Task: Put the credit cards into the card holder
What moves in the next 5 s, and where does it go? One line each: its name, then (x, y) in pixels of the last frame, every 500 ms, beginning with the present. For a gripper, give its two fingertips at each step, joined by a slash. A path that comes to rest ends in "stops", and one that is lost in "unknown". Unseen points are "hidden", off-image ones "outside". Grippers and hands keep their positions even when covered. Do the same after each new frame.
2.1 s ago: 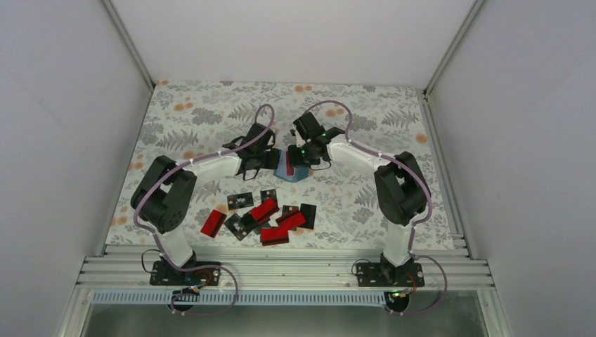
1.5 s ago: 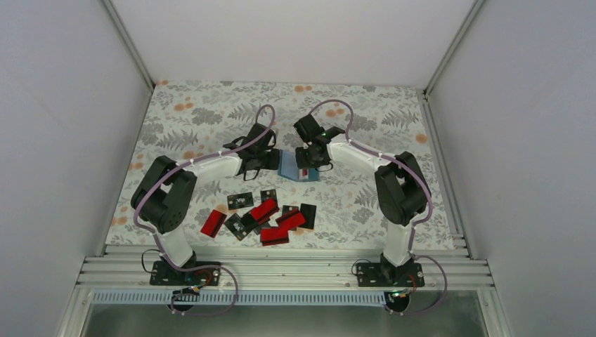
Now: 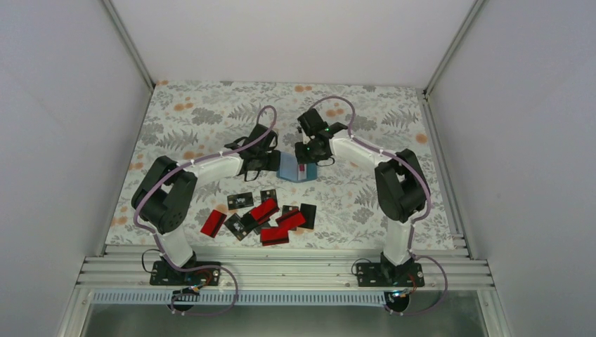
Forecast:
robot's left gripper: (274, 160)/(275, 160) (274, 161)/(275, 161) (264, 169)/(273, 170) (279, 154)/(287, 155) (285, 168)/(288, 168) stops
robot's right gripper: (303, 158)/(304, 157) (313, 162)/(313, 163) (309, 165)/(310, 165) (307, 165)/(308, 165) (306, 168)/(307, 168) (304, 170)/(304, 171) stops

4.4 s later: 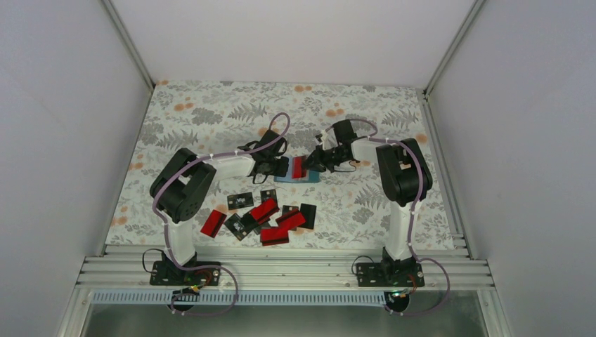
robot's right gripper: (302, 166)/(303, 167) (302, 169)/(302, 170) (300, 168)/(301, 169) (297, 168)/(297, 169) (296, 169)/(296, 169) (296, 168)/(296, 169) (292, 168)/(293, 168) (291, 167)/(292, 169) (288, 167)/(294, 170) stops

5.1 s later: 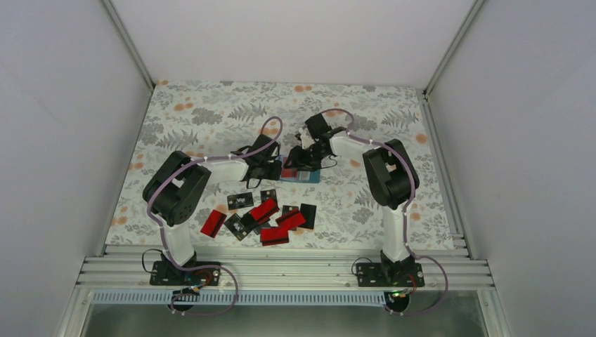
robot's left gripper: (276, 171)/(277, 171) (276, 171)/(277, 171) (276, 170)/(277, 171) (273, 172)/(275, 172) (276, 169)/(278, 169) (279, 169)/(286, 170) (278, 171)/(286, 171) (277, 170)/(286, 171) (279, 170)/(287, 171) (280, 169)/(288, 170) (283, 168)/(291, 169)
robot's right gripper: (285, 167)/(296, 169) (284, 167)/(296, 168) (289, 168)/(304, 169) (294, 165)/(300, 165) (296, 167)/(297, 167) stops

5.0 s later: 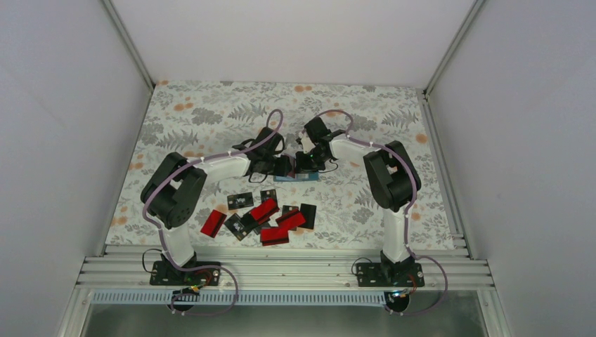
robot's left gripper: (284, 168)/(291, 169) (288, 166)/(293, 167) (289, 168)/(291, 168) (286, 165)/(288, 165) (286, 164)/(288, 165) (294, 166)/(301, 170) (300, 168)/(312, 173) (298, 177)/(307, 180) (298, 174)/(307, 177) (291, 168)/(299, 171) (277, 165)/(285, 167)
robot's right gripper: (296, 172)/(297, 172) (295, 172)/(296, 172) (296, 172)/(297, 172) (302, 167)/(304, 167) (310, 175)/(312, 176) (315, 176)/(316, 177) (320, 166)/(321, 166) (312, 162)/(314, 163) (306, 168)/(307, 169) stops

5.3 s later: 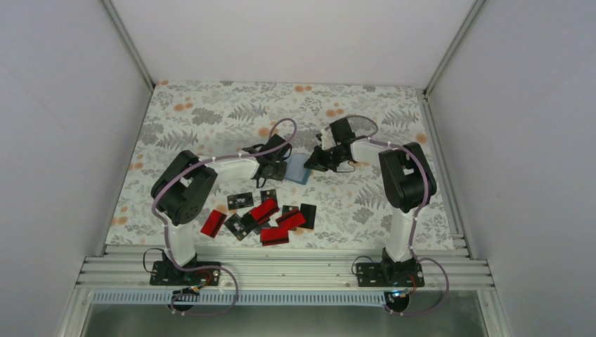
robot's left gripper: (271, 168)/(280, 170) (276, 171)/(284, 173) (274, 167)/(282, 169) (274, 167)/(282, 169) (273, 181)/(285, 186) (264, 213)/(277, 219) (263, 225)/(277, 231) (268, 227)/(282, 233) (273, 232)/(286, 239) (275, 236)/(288, 243) (276, 236)/(287, 243)
robot's right gripper: (305, 166)/(306, 166) (296, 163)/(298, 163) (289, 155)/(291, 156) (293, 158)/(296, 159) (300, 162)/(305, 163) (293, 201)/(299, 200) (292, 229)/(300, 227) (298, 242)/(306, 241) (292, 249)/(303, 252) (287, 250)/(298, 255) (286, 249)/(295, 255)

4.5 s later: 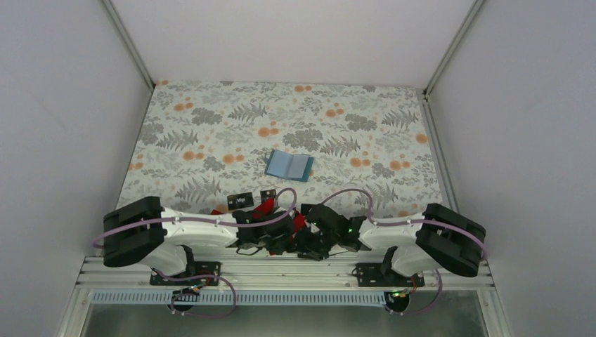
red credit card: (280, 245) (281, 246) (281, 247) (280, 247) (280, 245) (280, 239) (284, 218) (293, 192) (294, 178) (293, 181) (292, 183)
robot's left gripper: (275, 236)/(288, 243) (276, 237)/(287, 243) (277, 238)/(284, 242) (278, 237)/(283, 241) (278, 237)/(283, 240) (273, 232)/(280, 235) (264, 206)/(271, 208) (257, 178)/(266, 179) (262, 164)/(269, 166) (272, 171)/(276, 175) (278, 176)/(279, 177)
robot's right gripper: (287, 250)/(298, 256) (286, 248)/(295, 254) (286, 247)/(292, 251) (288, 248)/(291, 250) (289, 246)/(291, 247) (288, 235)/(288, 235) (292, 219)/(293, 219) (305, 192)/(305, 192) (308, 180)/(308, 179) stops

